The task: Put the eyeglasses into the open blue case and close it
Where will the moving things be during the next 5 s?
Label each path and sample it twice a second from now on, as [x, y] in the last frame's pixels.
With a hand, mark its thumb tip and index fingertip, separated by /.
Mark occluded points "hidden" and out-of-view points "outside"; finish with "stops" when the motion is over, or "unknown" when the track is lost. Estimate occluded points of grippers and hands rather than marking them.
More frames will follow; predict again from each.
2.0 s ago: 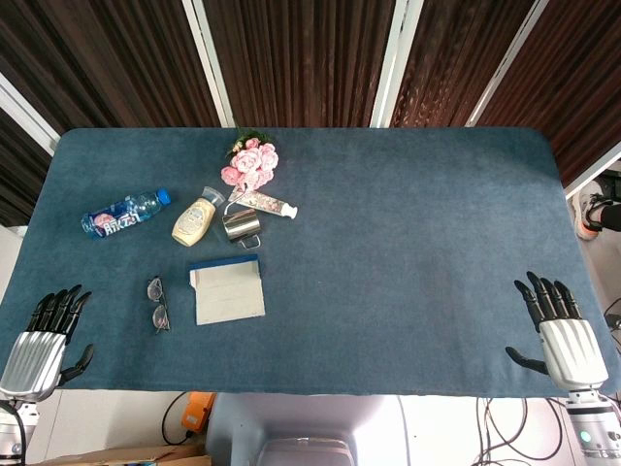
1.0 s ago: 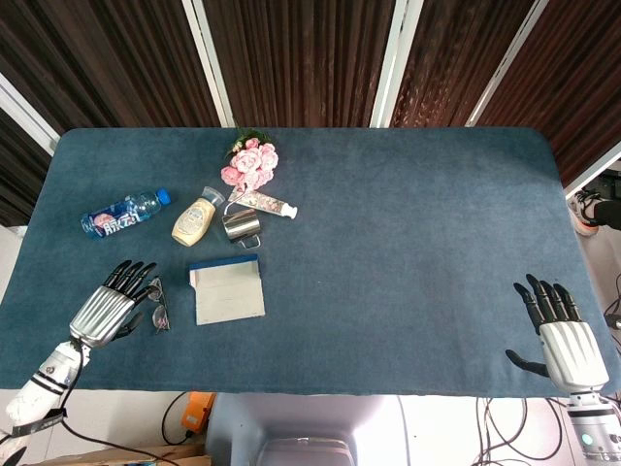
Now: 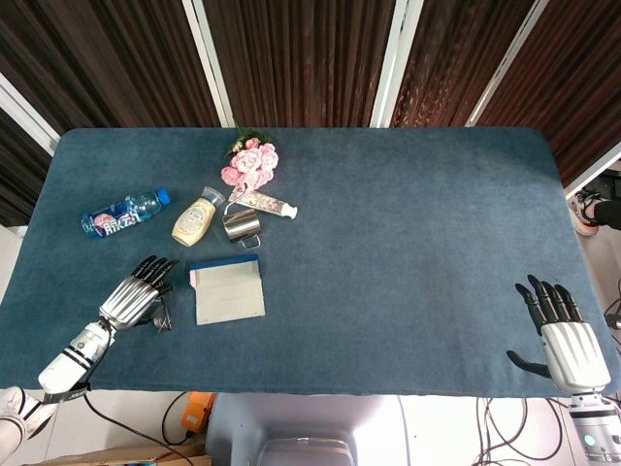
eyeglasses: [161, 305] [160, 307] [167, 308] [182, 309] [212, 304] [225, 289] [221, 278] [215, 266] stops
left robot hand: [162, 305]/[172, 288] [161, 302]/[168, 289] [166, 302]/[170, 292] [177, 308]/[180, 295] [207, 303]/[206, 293] [221, 288]/[220, 279] [217, 277]/[216, 269] [210, 267]/[210, 260] [211, 268]/[212, 259] [219, 276]/[219, 249] [218, 315]/[226, 290]

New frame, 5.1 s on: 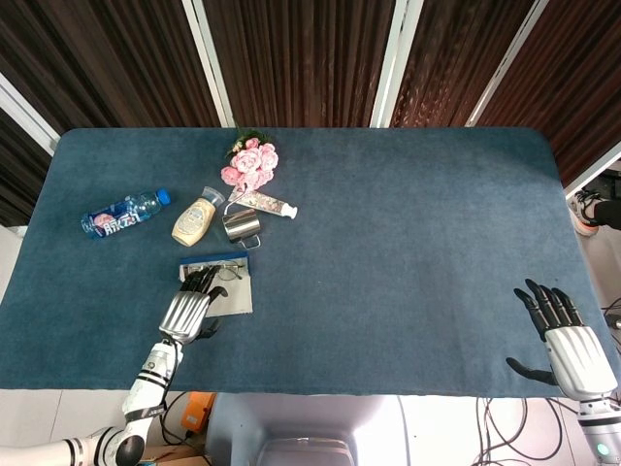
eyeglasses: [215, 271] [215, 271] [215, 270] [214, 267] [213, 262] [213, 257] [213, 255] [224, 278] [229, 292] hidden hidden
blue glasses case: [216, 285] [216, 285] [216, 284] [214, 281] [213, 273] [213, 264] [214, 259] [221, 281] [226, 295] [226, 294] [223, 290]
left robot hand: [217, 320]/[227, 295] [216, 321]/[224, 292] [213, 319]/[221, 293] [211, 315]/[219, 290] [210, 306]/[216, 285] [210, 293]/[215, 280] [209, 284]/[213, 276] [211, 289]/[213, 280] [212, 294]/[213, 284] [218, 283]/[221, 276] [219, 277]/[220, 267]

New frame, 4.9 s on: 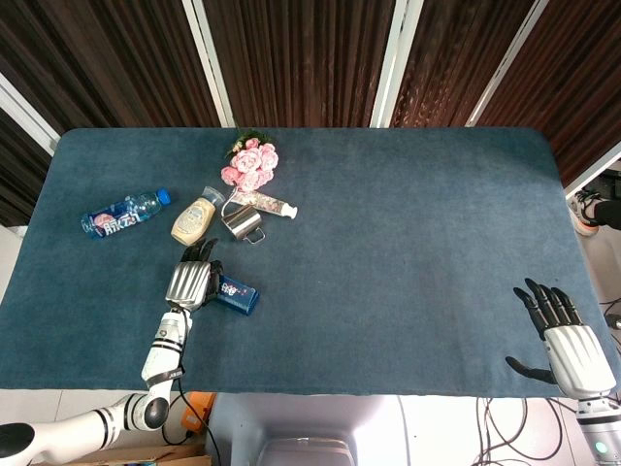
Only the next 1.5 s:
left robot hand: [218, 278]/[220, 271] [222, 277]/[222, 246] [210, 290]/[211, 247] [188, 311]/[192, 263]

